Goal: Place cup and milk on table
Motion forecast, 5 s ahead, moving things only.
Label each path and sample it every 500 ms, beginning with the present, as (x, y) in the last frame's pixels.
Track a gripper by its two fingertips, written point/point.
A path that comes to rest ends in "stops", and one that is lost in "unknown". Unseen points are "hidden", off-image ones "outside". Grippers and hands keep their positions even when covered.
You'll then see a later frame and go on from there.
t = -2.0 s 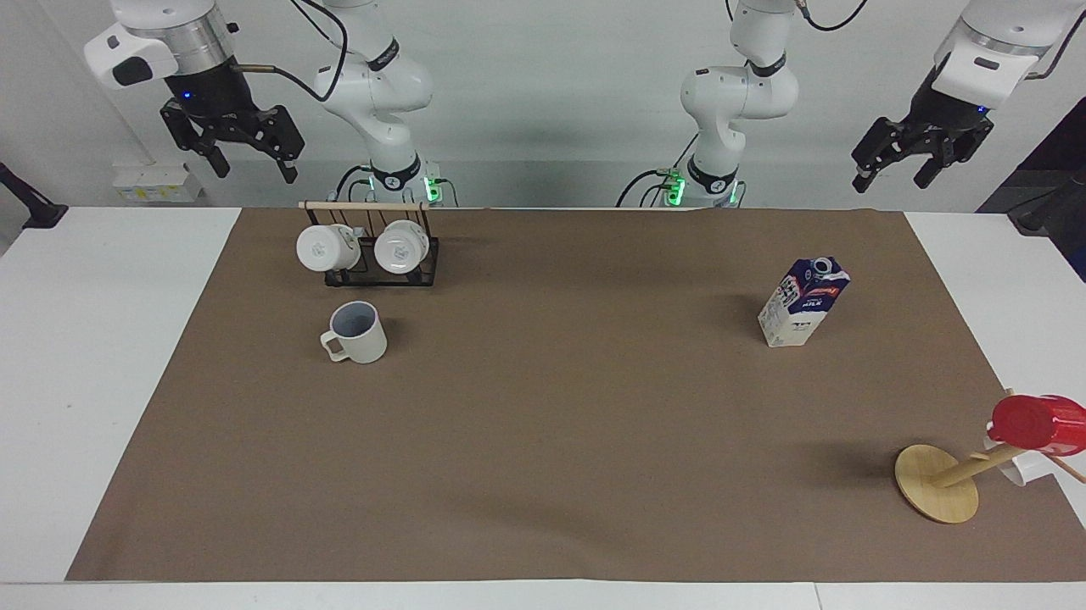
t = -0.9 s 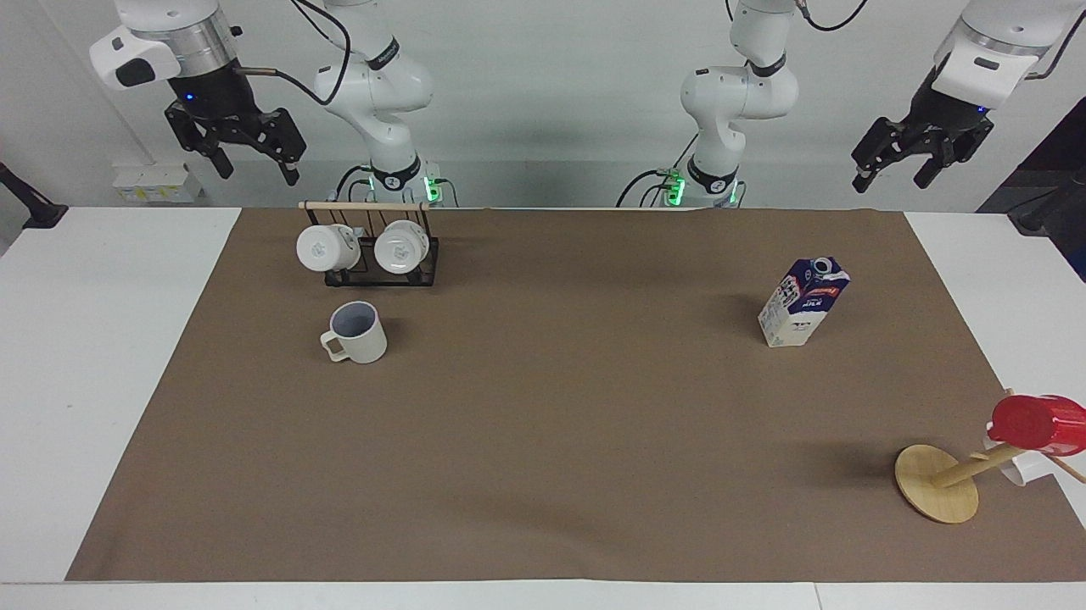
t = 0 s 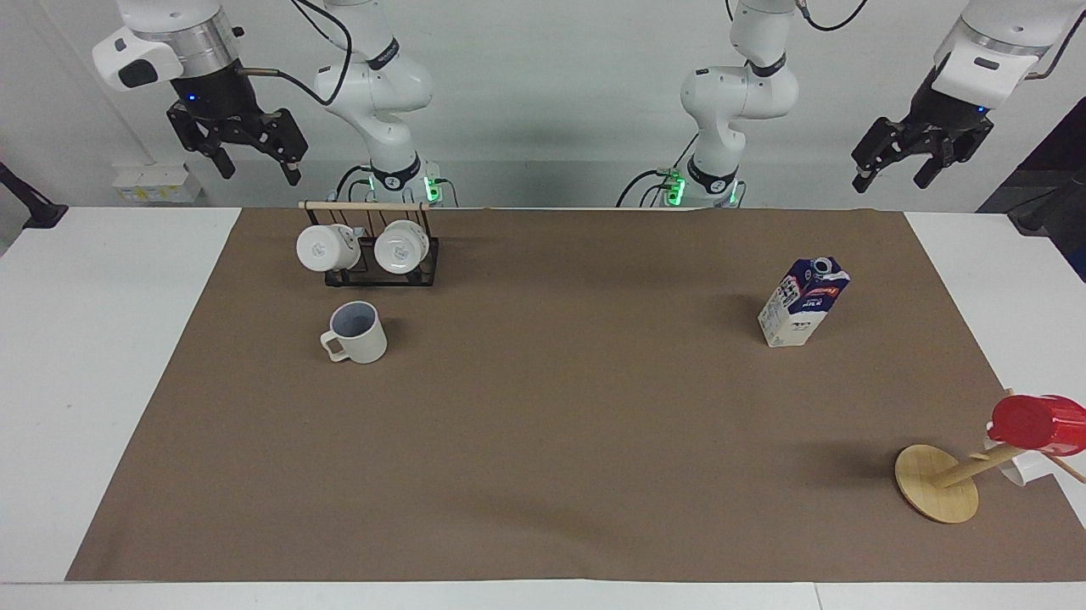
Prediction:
robot's left gripper: (864, 187)/(921, 182) (864, 187)/(921, 182) (864, 187)/(921, 182) (864, 187)/(921, 182) (864, 187)/(921, 182) (864, 187)/(921, 182) (865, 186)/(922, 182) (865, 186)/(922, 181) (861, 187)/(917, 183) (842, 196)/(895, 192) (815, 237)/(864, 233)
robot's right gripper: (230, 174)/(292, 180) (231, 175)/(292, 181) (232, 175)/(293, 181) (232, 175)/(293, 181) (232, 175)/(293, 181) (232, 174)/(294, 181) (258, 197)/(318, 203) (320, 247)/(377, 247) (341, 290)/(393, 289) (348, 323)/(398, 323) (355, 338)/(402, 339)

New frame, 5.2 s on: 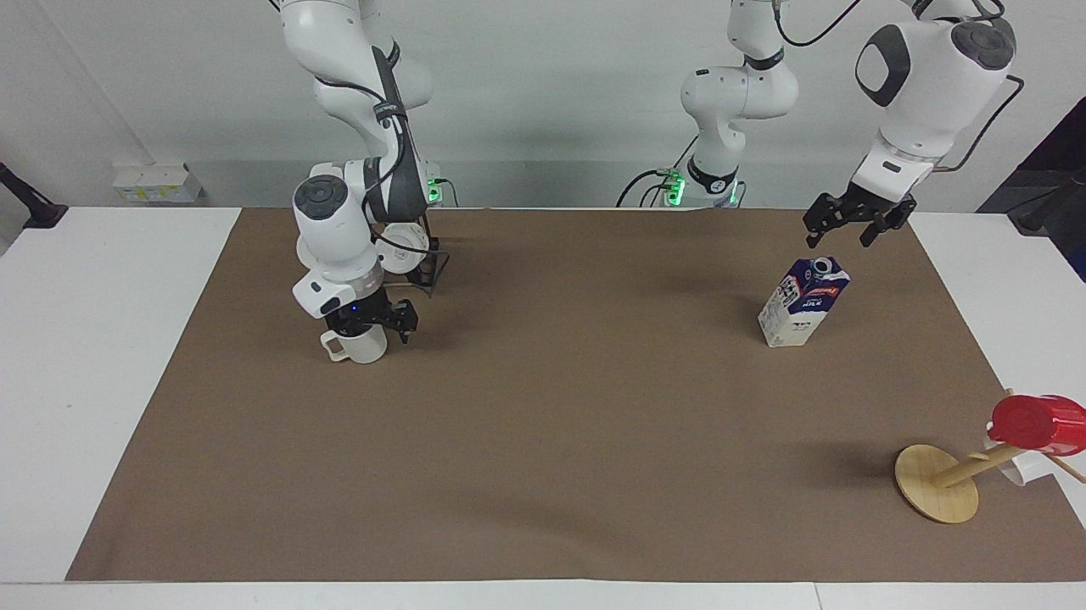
white mug: (355, 332) (355, 332) (354, 339) (362, 343) (403, 333) (469, 320) (518, 317) (540, 321) (544, 325) stops
blue and white milk carton: (803, 302) (803, 302) (803, 302) (803, 302) (804, 302) (814, 295) (829, 282) stops
robot's left gripper: (815, 244)/(864, 242) (810, 259)/(860, 258) (800, 273)/(848, 273) (805, 279)/(836, 278) (809, 280)/(832, 280) (818, 273)/(841, 273) (840, 252)/(864, 251) stops
robot's right gripper: (356, 340)/(403, 341) (354, 342)/(397, 342) (372, 345)/(378, 345) (373, 347)/(375, 347) (424, 337)/(426, 337) (493, 324)/(495, 325) (546, 324)/(548, 325) (559, 328)/(561, 329) (565, 333)/(567, 334) (567, 335)/(569, 336) (559, 333)/(575, 340)

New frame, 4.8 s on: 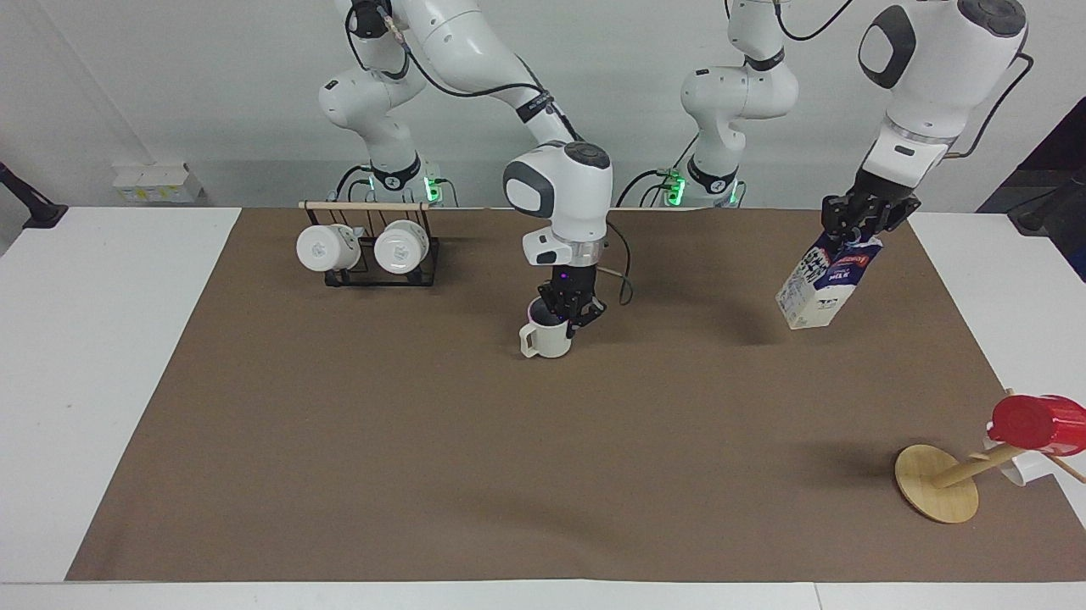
blue and white milk carton: (826, 278) (825, 278) (802, 276) (721, 273) (657, 295) (634, 300) (624, 308) stops
robot's left gripper: (835, 249)/(857, 247) (835, 249)/(857, 246) (810, 248)/(833, 245) (722, 244)/(743, 242) (653, 269)/(675, 267) (630, 273)/(651, 272) (617, 288)/(639, 286) (617, 289)/(638, 287) (616, 293)/(638, 291) (606, 287)/(653, 283) (665, 235)/(720, 231)
robot's right gripper: (566, 335)/(570, 337) (551, 326)/(587, 341) (523, 304)/(571, 314) (446, 282)/(500, 287) (332, 261)/(391, 261) (248, 250)/(308, 249) (233, 238)/(292, 236) (230, 221)/(290, 225) (223, 211)/(284, 215) (219, 199)/(281, 203) (216, 193)/(278, 198)

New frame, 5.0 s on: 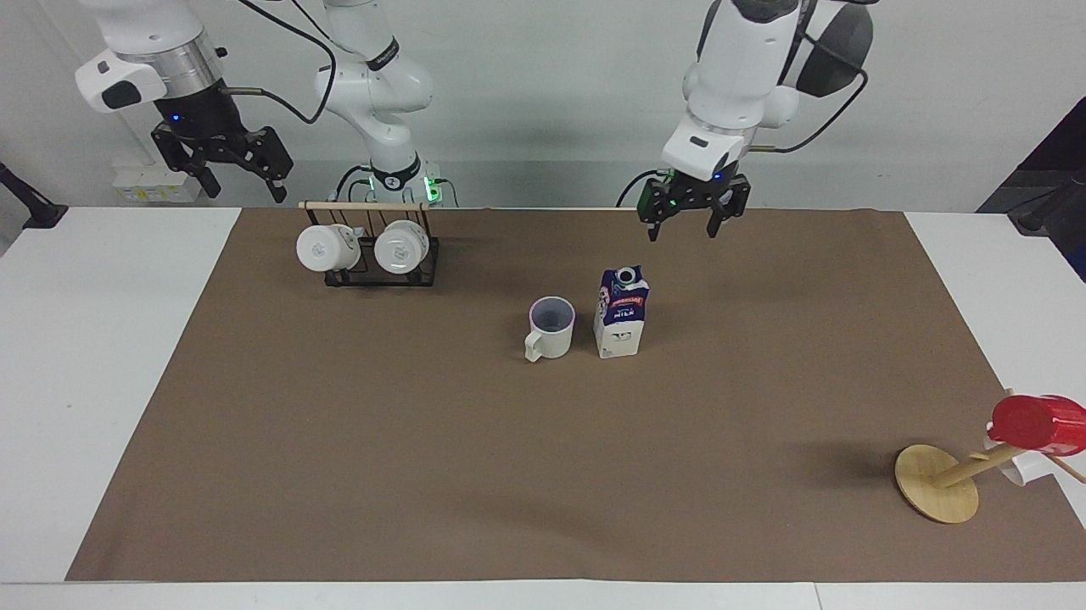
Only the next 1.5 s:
robot's left gripper: (659, 237)/(713, 234) (781, 214)/(838, 212) (821, 206)/(878, 203) (826, 204)/(884, 202)

